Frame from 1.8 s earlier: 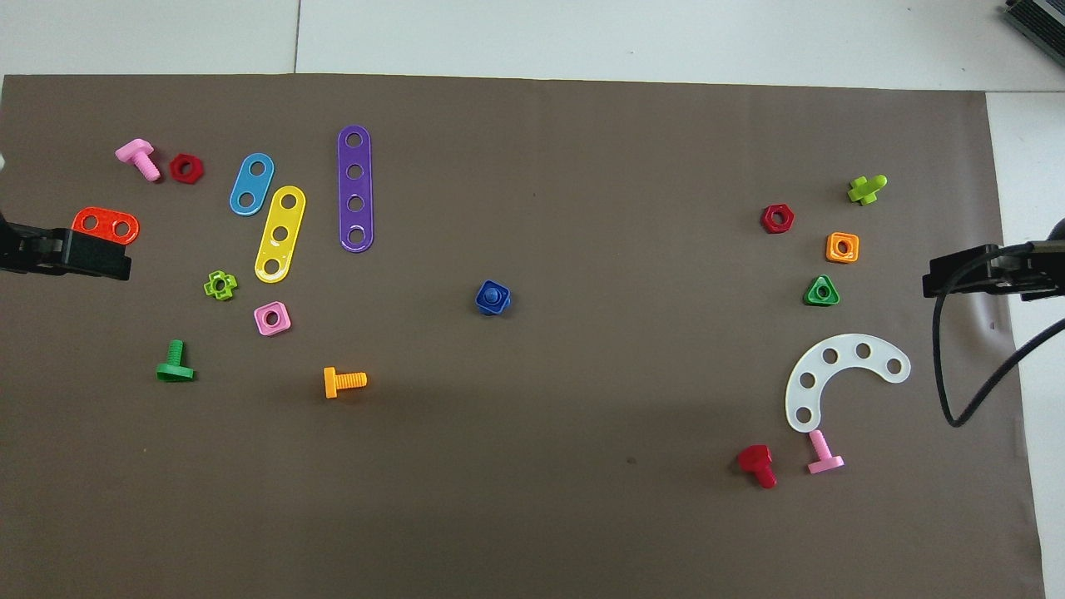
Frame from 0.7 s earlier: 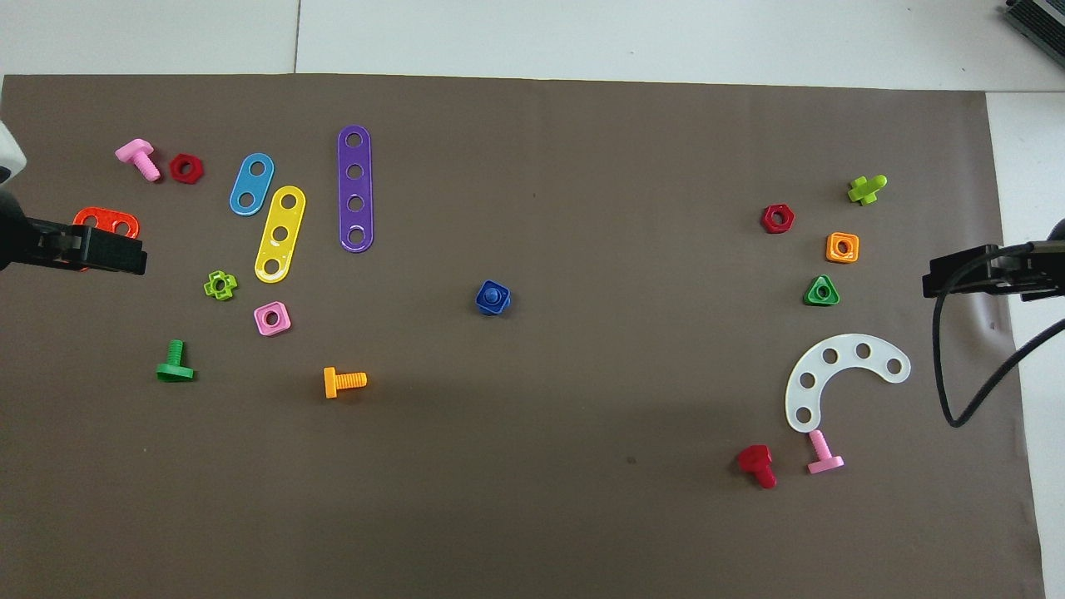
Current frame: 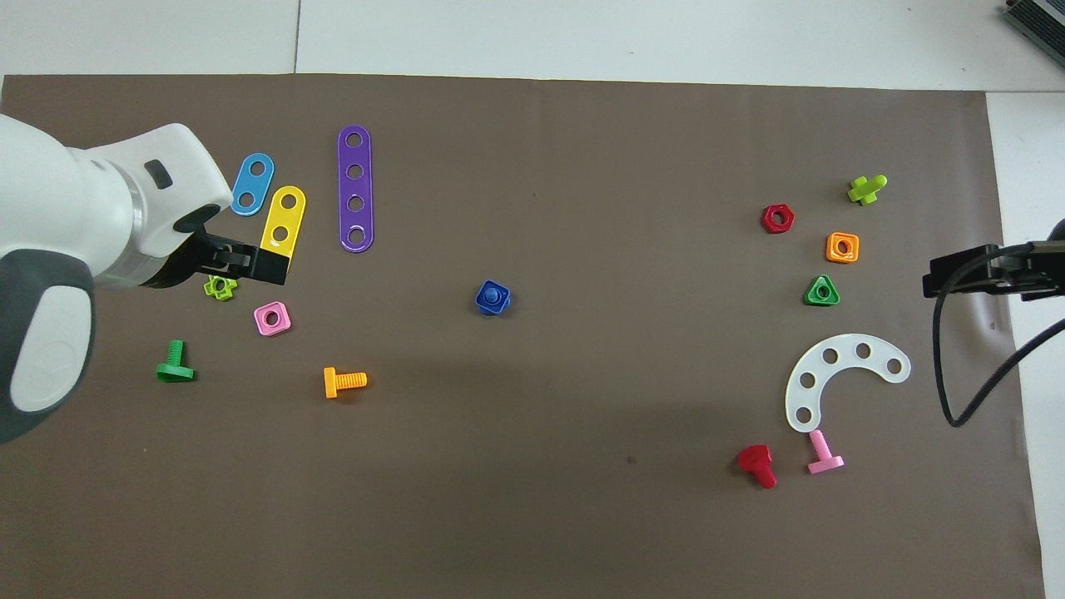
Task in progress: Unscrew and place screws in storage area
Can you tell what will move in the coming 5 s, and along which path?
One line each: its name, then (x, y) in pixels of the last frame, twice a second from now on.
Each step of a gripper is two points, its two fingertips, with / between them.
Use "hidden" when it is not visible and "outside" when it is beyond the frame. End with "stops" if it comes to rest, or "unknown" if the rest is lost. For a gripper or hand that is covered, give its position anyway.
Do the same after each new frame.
robot's left gripper: (272, 267)/(189, 251) (368, 272)/(295, 259) (421, 271)/(353, 259) (476, 288)/(413, 275) (507, 298)/(448, 286) (517, 305)/(462, 293) (514, 305)/(467, 294) (513, 302)/(468, 291) (505, 298)/(478, 291) (505, 291)/(477, 285) (489, 289)/(459, 283)

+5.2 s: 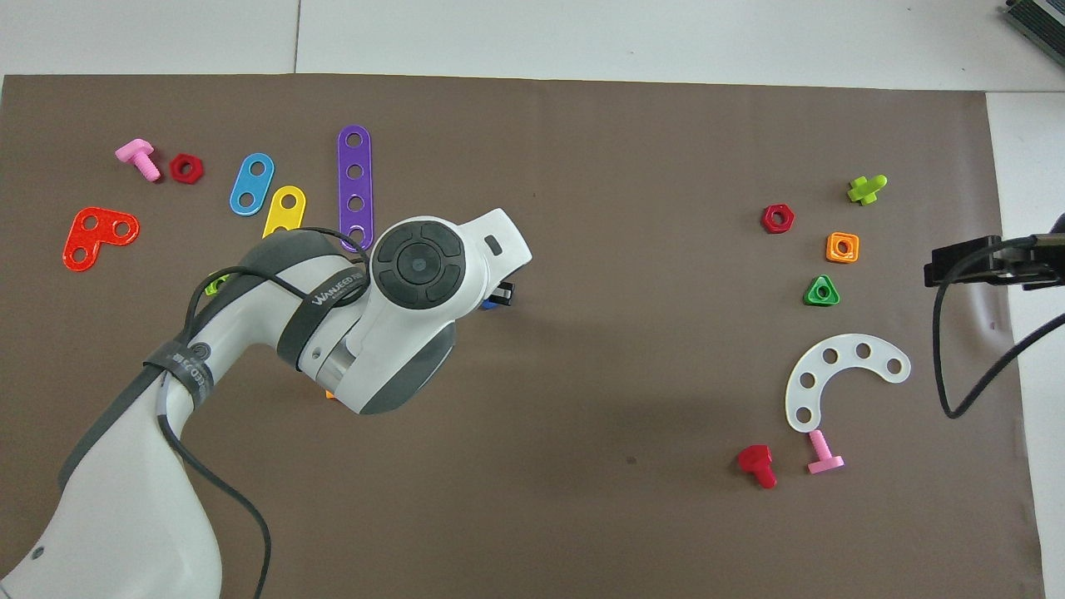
blue triangular-head screw: (494, 295) (494, 295) (494, 295) (494, 295) hidden hidden hidden hidden hidden (737, 235) (775, 257)
robot's left gripper: (476, 285)/(446, 279) (404, 272)/(374, 266) (360, 281)/(331, 278) (355, 298)/(326, 293) (359, 295)/(300, 285) (295, 271)/(227, 257) (178, 270)/(94, 254) (112, 261)/(20, 240) (107, 265)/(14, 244) (112, 275)/(19, 256) (100, 280)/(7, 264)
robot's right gripper: (1027, 277)/(934, 275) (945, 264)/(855, 261) (669, 249)/(598, 236) (531, 285)/(471, 272) (520, 281)/(473, 274) (519, 292)/(484, 288) (516, 293)/(489, 290) (511, 292)/(490, 289) (507, 288)/(495, 286) (650, 228)/(636, 226) (791, 254)/(778, 254)

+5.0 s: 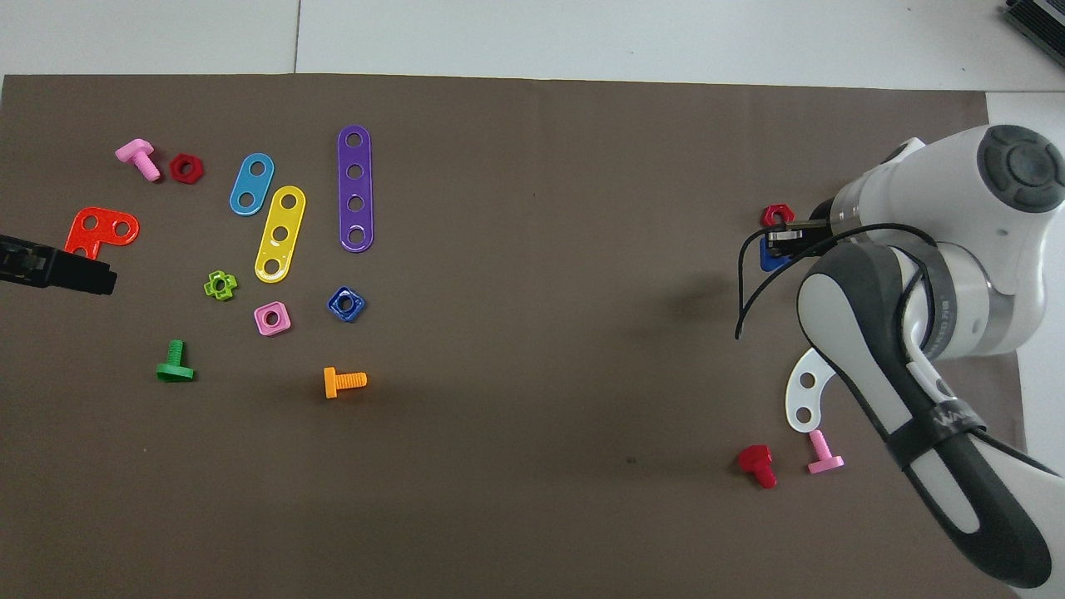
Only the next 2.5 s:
blue triangular-head screw: (775, 255) (771, 290) stops
robot's right gripper: (790, 249)/(777, 249) (784, 286)/(773, 286) (786, 286)/(760, 286) (892, 246)/(823, 237) (1003, 260)/(913, 249) (1014, 276)/(923, 264)

